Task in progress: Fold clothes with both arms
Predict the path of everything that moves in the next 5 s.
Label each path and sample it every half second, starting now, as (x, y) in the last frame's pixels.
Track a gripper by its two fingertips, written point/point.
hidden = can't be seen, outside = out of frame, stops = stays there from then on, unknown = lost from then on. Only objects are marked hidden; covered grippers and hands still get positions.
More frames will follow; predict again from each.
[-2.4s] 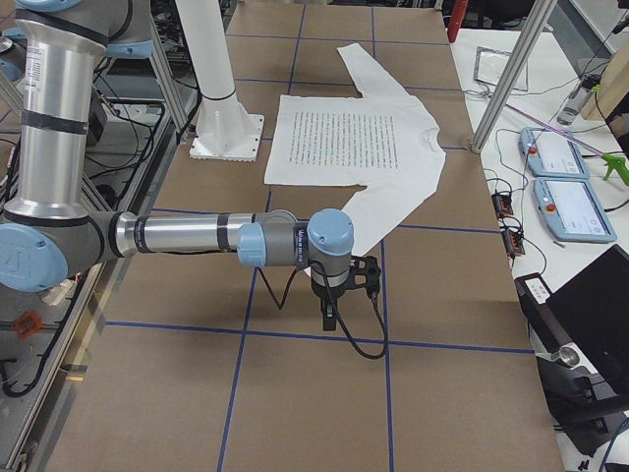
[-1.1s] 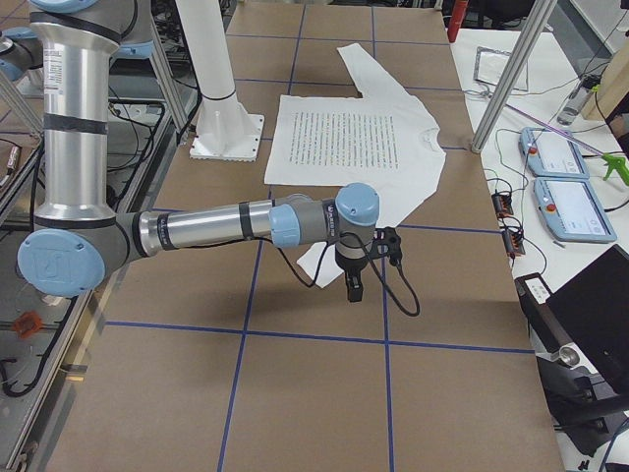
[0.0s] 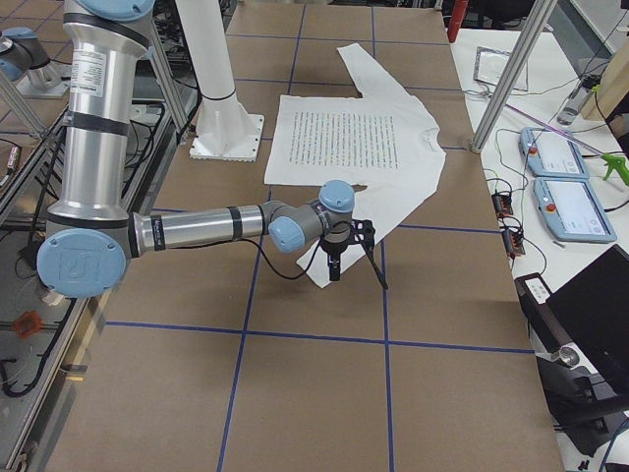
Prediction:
white long-sleeve printed shirt: (364, 150) (364, 150) (364, 150) (364, 150) (364, 150) (364, 150) (364, 149) (364, 148) (364, 146) (362, 141) (360, 136)
robot's right gripper: (331, 252)/(333, 278) (329, 260)/(330, 286) (325, 260)/(325, 285) (323, 263)/(322, 288) (320, 269)/(320, 290) (320, 274)/(320, 283) (323, 265)/(323, 266) (335, 232)/(335, 233) (371, 171)/(371, 171) (401, 111)/(401, 111) (408, 70)/(408, 70)

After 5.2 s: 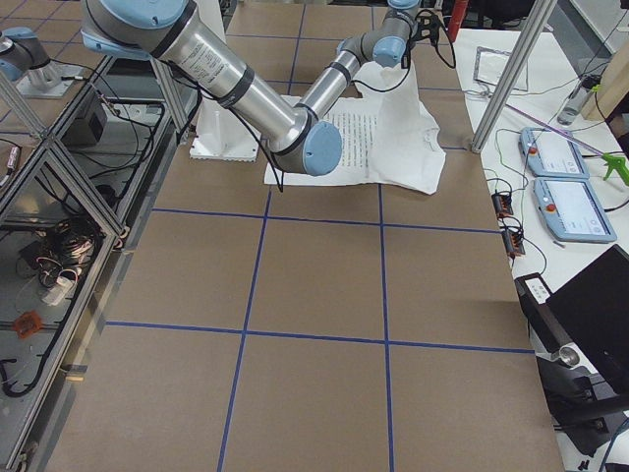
robot's left gripper: outside outside outside outside outside outside outside outside outside outside (362, 5)/(362, 13)
robot's right gripper: (405, 66)/(405, 66) (400, 74)/(400, 74) (394, 68)/(394, 68) (388, 61)/(388, 61) (384, 70)/(384, 71) (383, 79)/(383, 79) (376, 90)/(376, 91) (373, 91)/(373, 91) (372, 79)/(376, 87) (374, 71)/(380, 86) (379, 94)/(384, 109)

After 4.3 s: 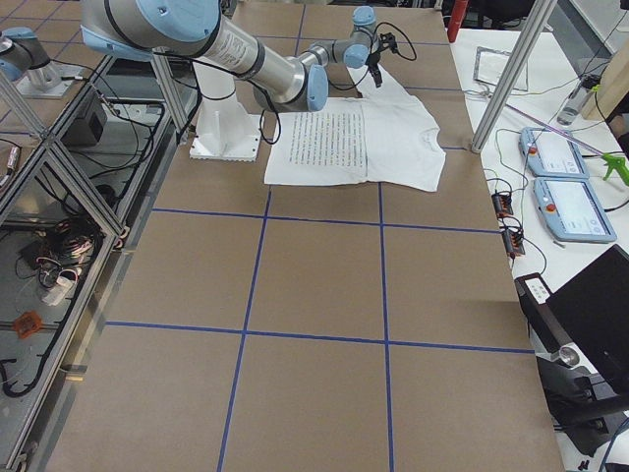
robot's left gripper: outside outside/(365, 6) (356, 17)/(356, 26) (352, 29)/(351, 38) (352, 35)/(351, 44) (351, 40)/(351, 49) (351, 41)/(350, 50) (350, 42)/(350, 50) (350, 45)/(350, 49) stops
robot's right gripper: (372, 72)/(378, 86) (378, 82)/(383, 97) (381, 122)/(385, 138) (383, 152)/(385, 171) (380, 164)/(384, 184) stops

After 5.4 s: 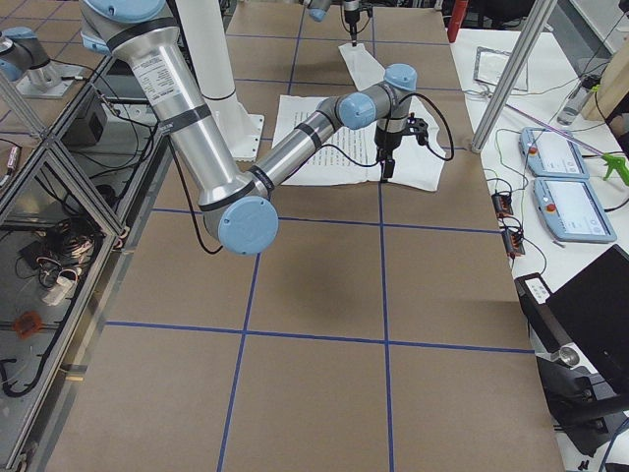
robot's left gripper: (353, 47)/(353, 47) (359, 47)/(359, 47) (378, 54)/(378, 54) (394, 65)/(394, 65) (394, 67)/(394, 67) (385, 74)/(385, 74) (386, 84)/(387, 84) (374, 110)/(374, 110) (361, 135)/(362, 135) (360, 143)/(360, 144) (358, 141)/(363, 146)
robot's right gripper: (379, 162)/(383, 182) (378, 167)/(382, 187) (368, 183)/(371, 204) (359, 205)/(361, 228) (359, 209)/(361, 232) (361, 210)/(362, 233) (362, 212)/(364, 235) (364, 212)/(365, 235) (366, 215)/(368, 238) stops

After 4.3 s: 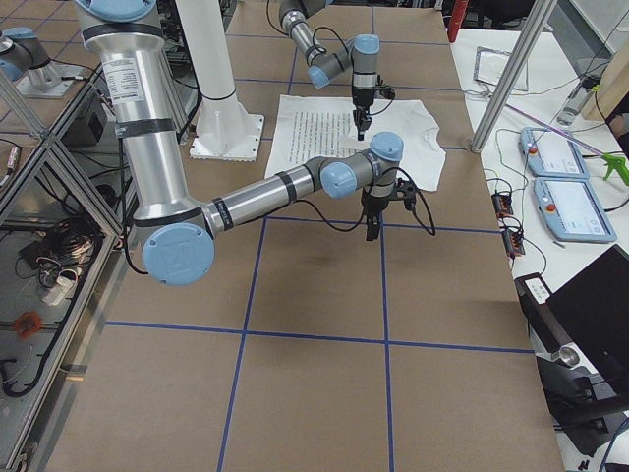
robot's left gripper: (360, 141)/(360, 141) (359, 144)/(363, 147) (355, 132)/(361, 138) (341, 100)/(343, 107) (332, 77)/(332, 85) (327, 69)/(327, 78) stops
robot's right gripper: (368, 216)/(369, 239) (369, 215)/(371, 238) (368, 205)/(370, 229) (351, 189)/(351, 212) (319, 172)/(316, 193) (285, 163)/(281, 182) (272, 168)/(267, 186) (269, 171)/(265, 188) (269, 175)/(265, 190) stops

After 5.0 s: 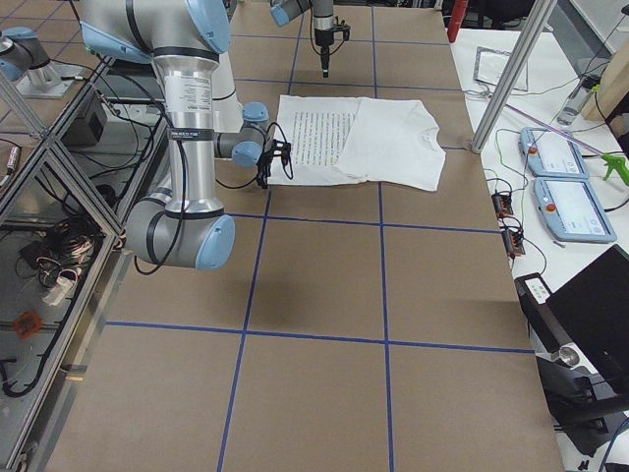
robot's left gripper: (326, 70)/(325, 79) (326, 70)/(325, 79) (326, 70)/(325, 79) (326, 70)/(325, 79) (326, 70)/(325, 78) (313, 72)/(315, 80) (290, 85)/(293, 93) (289, 91)/(292, 99) (286, 93)/(288, 101) stops
robot's right gripper: (268, 177)/(265, 188) (267, 178)/(265, 186) (267, 179)/(264, 187) (266, 181)/(265, 184) (266, 179)/(266, 180) (269, 174)/(269, 174) (271, 166)/(271, 167) stops

